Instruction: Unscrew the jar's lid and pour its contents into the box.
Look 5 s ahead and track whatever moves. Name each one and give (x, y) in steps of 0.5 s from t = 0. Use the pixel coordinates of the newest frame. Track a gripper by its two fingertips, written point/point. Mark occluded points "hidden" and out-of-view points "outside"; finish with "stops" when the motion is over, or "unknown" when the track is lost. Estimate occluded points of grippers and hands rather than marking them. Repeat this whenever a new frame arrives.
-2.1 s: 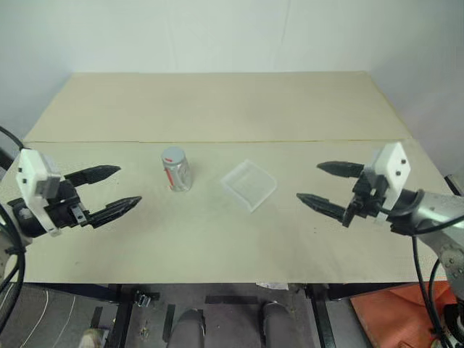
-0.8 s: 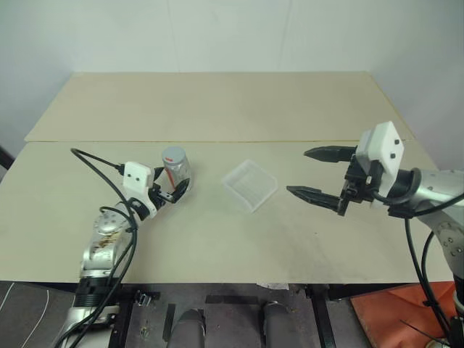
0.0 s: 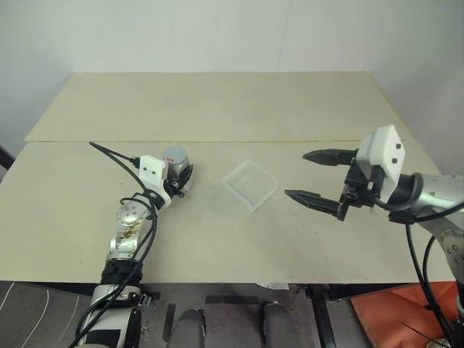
silver jar with red stripe: (178, 171) (183, 163) (223, 161) (223, 165) (218, 171) (210, 179) (203, 171) (198, 169) (193, 166) (200, 165) (210, 163)
grey lid with red mark: (175, 155) (179, 144) (220, 136) (222, 139) (215, 147) (206, 156) (198, 148) (193, 145) (189, 143) (196, 141) (207, 139)
left gripper: (171, 162)/(193, 165) (181, 151)/(202, 160) (232, 152)/(238, 167) (235, 155)/(242, 170) (230, 163)/(236, 181) (222, 171)/(229, 192) (215, 161)/(222, 181) (211, 158)/(217, 177) (207, 154)/(213, 173) (216, 156)/(220, 174) (224, 155)/(230, 171)
right gripper: (302, 157)/(284, 191) (288, 141)/(271, 180) (220, 115)/(199, 149) (221, 120)/(201, 149) (204, 136)/(202, 162) (204, 139)/(210, 174) (224, 122)/(216, 160) (222, 121)/(211, 155) (220, 120)/(205, 151) (230, 112)/(211, 142) (203, 117)/(184, 152)

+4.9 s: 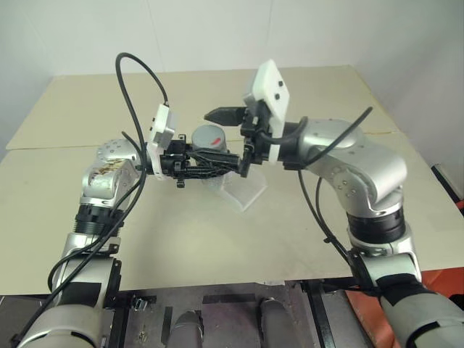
silver jar with red stripe: (211, 162) (205, 166) (198, 169) (209, 165) (204, 166) (200, 167) (208, 166) (209, 167) (206, 165) (201, 155) (215, 137)
grey lid with red mark: (208, 138) (201, 143) (193, 146) (206, 142) (200, 143) (197, 144) (205, 143) (206, 143) (221, 138) (284, 136) (302, 195)
left gripper: (225, 154)/(231, 170) (219, 157)/(224, 174) (215, 159)/(218, 177) (224, 157)/(229, 173) (218, 157)/(223, 174) (217, 158)/(219, 176) (222, 157)/(227, 175) (223, 158)/(228, 175) (220, 157)/(226, 174) (208, 147)/(219, 162) (213, 129)/(232, 141)
right gripper: (204, 117)/(186, 152) (211, 115)/(191, 146) (247, 106)/(227, 134) (216, 107)/(197, 143) (214, 119)/(196, 153) (244, 110)/(225, 140) (222, 119)/(205, 153) (205, 124)/(188, 156) (217, 124)/(202, 146) (285, 123)/(267, 138) (303, 180)/(283, 189)

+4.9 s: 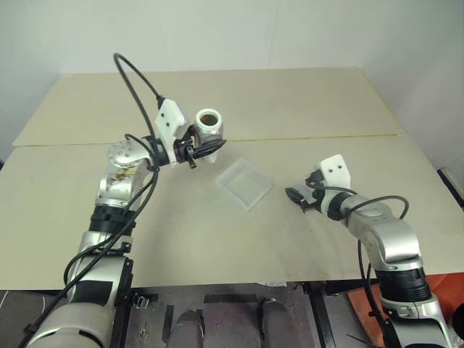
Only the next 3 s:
silver jar with red stripe: (210, 136) (237, 138) (254, 138) (240, 125) (193, 127) (192, 153) (189, 168)
small brown pieces: hidden hidden (252, 188) (249, 189) (245, 189) (242, 189) (241, 189)
left gripper: (206, 128)/(226, 141) (244, 133)/(255, 140) (267, 136)/(273, 138) (247, 119)/(258, 123) (185, 127)/(206, 130) (184, 151)/(207, 161) (177, 165)/(198, 185)
right gripper: (305, 182)/(285, 189) (293, 171)/(275, 188) (285, 165)/(269, 189) (286, 164)/(269, 189) (289, 161)/(271, 186) (287, 162)/(270, 187) (286, 164)/(269, 189)

